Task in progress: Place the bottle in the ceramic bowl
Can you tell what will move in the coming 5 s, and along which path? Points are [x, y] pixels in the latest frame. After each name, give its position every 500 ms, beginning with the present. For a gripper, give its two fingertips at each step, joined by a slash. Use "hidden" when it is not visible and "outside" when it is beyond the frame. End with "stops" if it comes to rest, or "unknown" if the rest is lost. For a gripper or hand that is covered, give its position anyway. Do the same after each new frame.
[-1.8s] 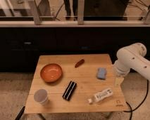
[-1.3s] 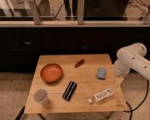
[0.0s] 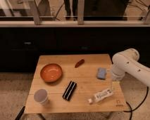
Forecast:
clear plastic bottle with white label: [101, 96] [101, 96] [101, 96] [101, 96] [101, 96] [101, 96] [101, 96] [101, 96] [100, 95] [99, 93] [96, 89]
robot's right gripper: [112, 91]/[106, 75] [110, 95]/[103, 79] [109, 96]/[101, 80] [108, 98]/[100, 83] [108, 100]/[99, 85] [108, 102]/[99, 87] [107, 103]/[97, 88] [105, 104]/[96, 89] [103, 103]/[95, 90] [100, 98]/[97, 93] [97, 92]/[97, 91]

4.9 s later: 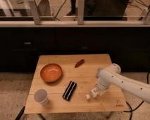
clear plastic bottle with white label: [97, 90] [92, 87] [89, 83] [85, 80] [80, 76] [74, 74] [67, 72] [60, 71] [57, 71] [56, 72] [54, 73]
robot's right gripper: [98, 93]/[97, 92] [92, 89]/[91, 88] [88, 85]/[87, 84] [84, 81]/[84, 81] [80, 79]/[79, 78] [73, 76]/[72, 75] [65, 74]/[65, 73] [61, 73]/[60, 72] [56, 73]/[56, 73] [55, 74]/[54, 74] [54, 75]/[53, 74]

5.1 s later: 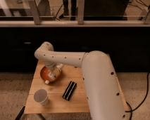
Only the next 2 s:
clear plastic bottle with white label: [54, 73] [54, 74] [53, 74] [53, 74] [50, 73]
robot's right gripper: [54, 75]/[53, 75] [54, 76]/[52, 75] [57, 79]/[48, 73] [58, 80]/[47, 73] [58, 81]/[47, 73]

